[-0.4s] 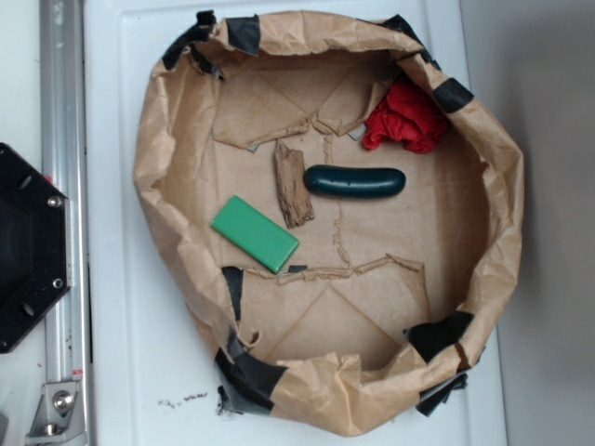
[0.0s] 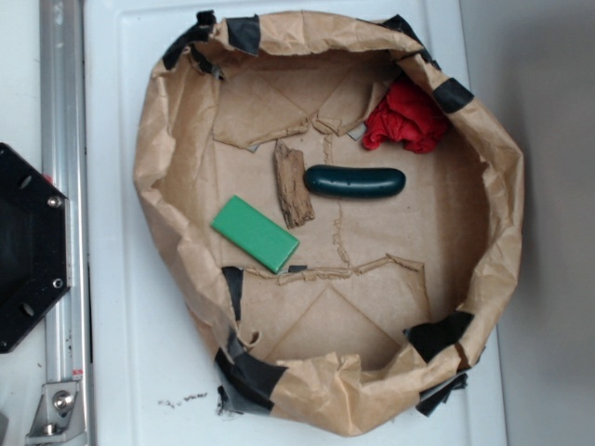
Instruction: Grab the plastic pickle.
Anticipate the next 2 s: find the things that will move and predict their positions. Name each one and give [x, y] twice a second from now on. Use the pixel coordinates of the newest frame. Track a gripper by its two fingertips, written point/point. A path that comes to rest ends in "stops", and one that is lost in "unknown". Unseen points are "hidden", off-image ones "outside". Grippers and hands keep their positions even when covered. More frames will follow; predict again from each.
black robot gripper: outside [185, 125]/[197, 274] [342, 125]/[347, 251] [349, 134]/[344, 245] [351, 119]/[343, 229]

